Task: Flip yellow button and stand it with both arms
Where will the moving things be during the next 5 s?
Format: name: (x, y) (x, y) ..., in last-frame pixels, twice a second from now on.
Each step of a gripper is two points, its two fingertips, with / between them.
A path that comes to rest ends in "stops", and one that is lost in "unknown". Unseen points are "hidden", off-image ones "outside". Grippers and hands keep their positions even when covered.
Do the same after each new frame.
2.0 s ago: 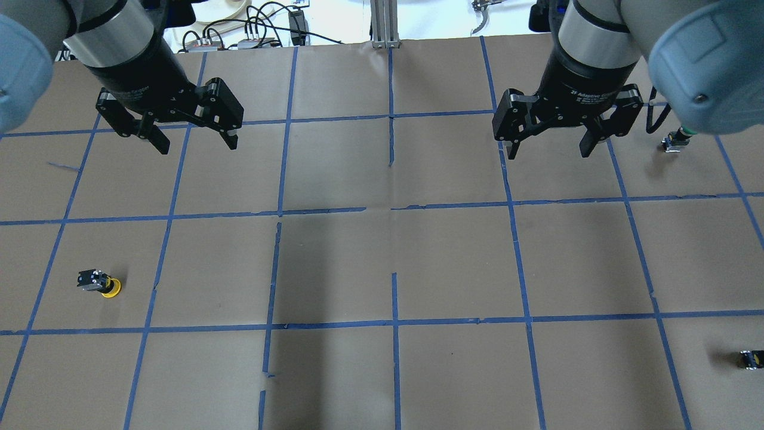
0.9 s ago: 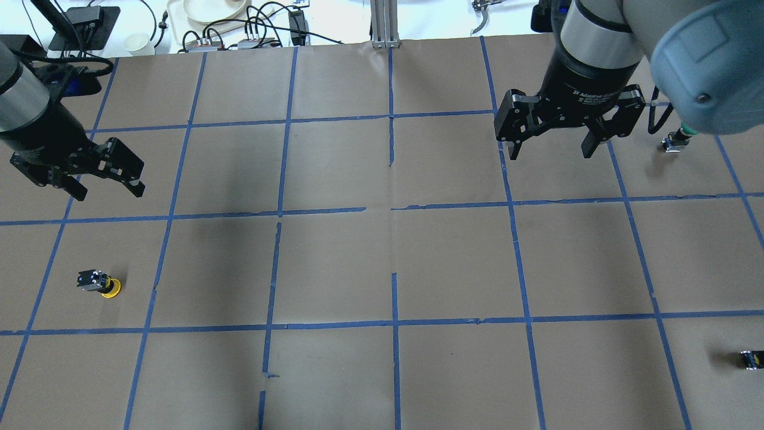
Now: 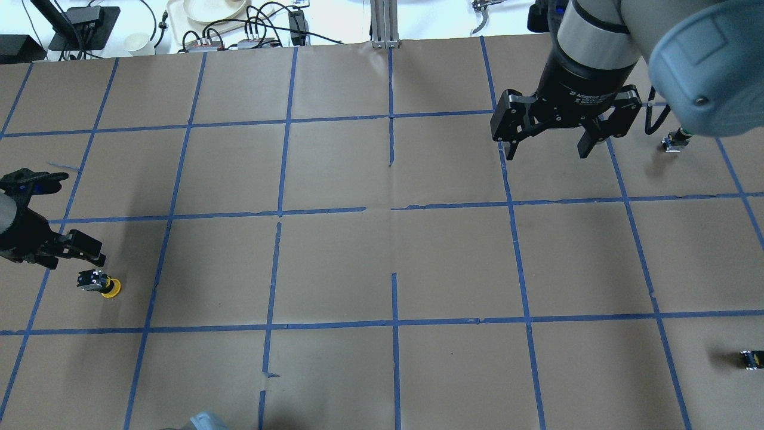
yellow push button: (99, 283) (99, 283) (99, 283) (99, 283) (121, 272) (161, 252) (234, 228) (310, 194) (368, 168) (389, 150) (398, 141)
robot's left gripper: (57, 262)/(102, 259) (68, 281)/(110, 277) (75, 279)/(113, 276) (80, 279)/(108, 276) (93, 270)/(111, 269) (140, 246)/(155, 244) (223, 223)/(234, 217) (300, 194)/(305, 183) (362, 169)/(363, 153) (381, 156)/(377, 137) (390, 148)/(384, 129)
robot's right gripper: (510, 153)/(577, 152) (510, 152)/(577, 151) (509, 153)/(576, 152) (509, 153)/(576, 152) (509, 153)/(575, 152) (509, 152)/(575, 151) (517, 144)/(584, 145) (540, 121)/(610, 129) (500, 131)/(563, 163) (473, 112)/(519, 172) (439, 111)/(466, 178)

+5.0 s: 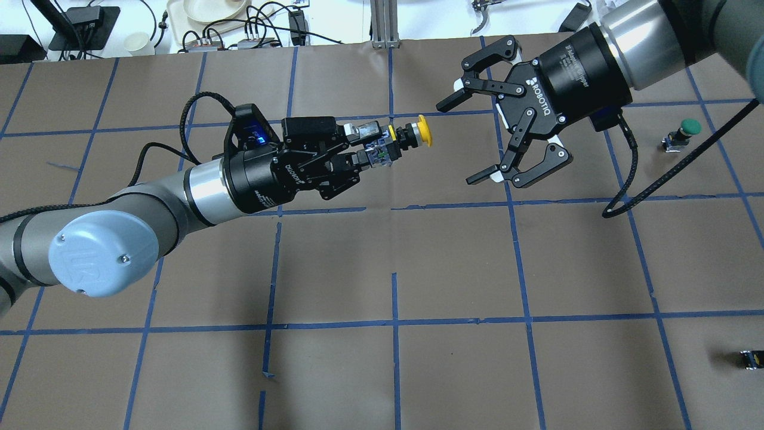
yellow push button: (398, 141) (402, 140) (402, 140) (402, 140) (402, 140) (405, 136) (446, 143) (536, 163) (618, 184) (689, 193) (731, 214)
robot's left gripper: (388, 148)/(382, 129) (394, 147)/(388, 128) (395, 147)/(388, 128) (395, 147)/(388, 127) (395, 147)/(388, 127) (394, 153)/(385, 125) (380, 170)/(369, 123) (339, 199)/(351, 162) (278, 204)/(311, 178) (201, 180)/(251, 172) (177, 148)/(236, 147)
robot's right gripper: (441, 111)/(469, 179) (431, 104)/(453, 170) (421, 110)/(443, 171) (409, 110)/(427, 162) (409, 121)/(419, 151) (411, 117)/(421, 147) (448, 124)/(459, 152) (534, 147)/(549, 170) (622, 176)/(640, 196) (690, 179)/(707, 197) (738, 202)/(752, 219)

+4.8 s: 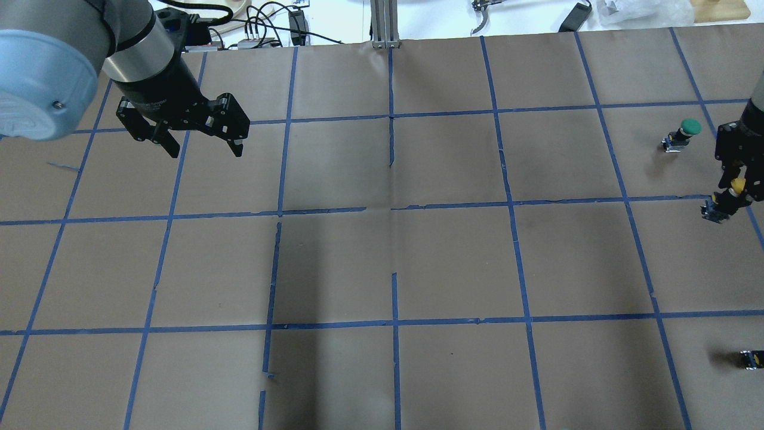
yellow push button: (725, 201) (738, 232) (727, 235) (719, 238) stops
robot's left gripper: (181, 155)/(238, 153) (179, 142)/(238, 140) (185, 141)/(244, 137) (185, 141)/(245, 135) (185, 138)/(244, 132) (184, 136)/(243, 130) stops
robot's right gripper: (724, 186)/(738, 202) (740, 220)/(753, 237) (732, 224)/(743, 241) (721, 219)/(735, 242) (727, 195)/(755, 234) (716, 146)/(757, 183) (654, 124)/(703, 158) (583, 123)/(637, 152) (533, 121)/(600, 139) (508, 126)/(576, 134) (510, 134)/(578, 134)

